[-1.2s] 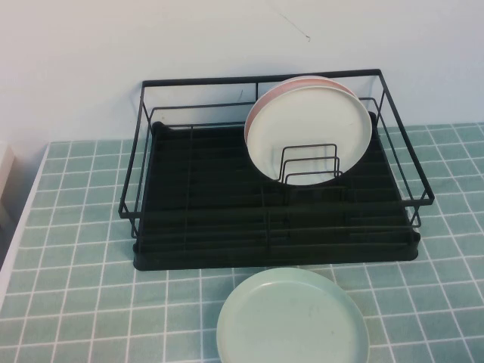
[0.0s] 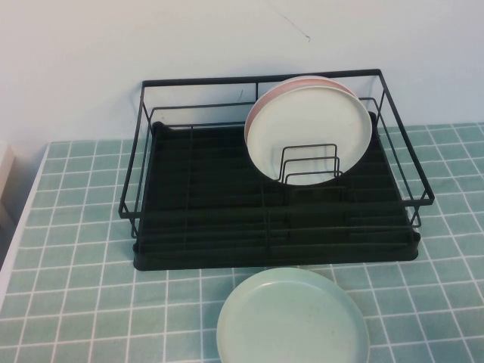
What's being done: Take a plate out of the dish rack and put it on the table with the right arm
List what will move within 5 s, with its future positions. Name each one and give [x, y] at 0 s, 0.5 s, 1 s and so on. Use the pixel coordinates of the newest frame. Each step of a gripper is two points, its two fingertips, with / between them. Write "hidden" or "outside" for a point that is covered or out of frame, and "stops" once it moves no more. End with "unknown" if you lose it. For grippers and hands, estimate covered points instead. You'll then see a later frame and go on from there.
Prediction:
white plate: [309, 135] [309, 135] [309, 135] [309, 135] [309, 135] [309, 136] [310, 136] [311, 128] [313, 116] [324, 187] [334, 310]
black robot gripper: outside outside outside outside outside [349, 136]/[342, 113] [343, 138]/[344, 120] [345, 133]/[347, 120] [351, 123]/[353, 115] [374, 181]/[377, 181] [392, 280]/[396, 289]

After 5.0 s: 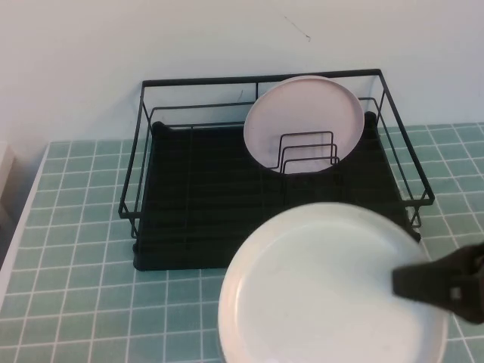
white plate: [334, 310] [306, 315] [296, 309] [303, 315] [302, 324] [294, 332] stops
black robot gripper: [392, 280]/[396, 289] [354, 295]/[357, 304] [330, 281]/[334, 290] [342, 291]/[347, 300] [345, 294]/[352, 304] [345, 267]/[354, 278] [355, 235]/[364, 245] outside outside outside outside

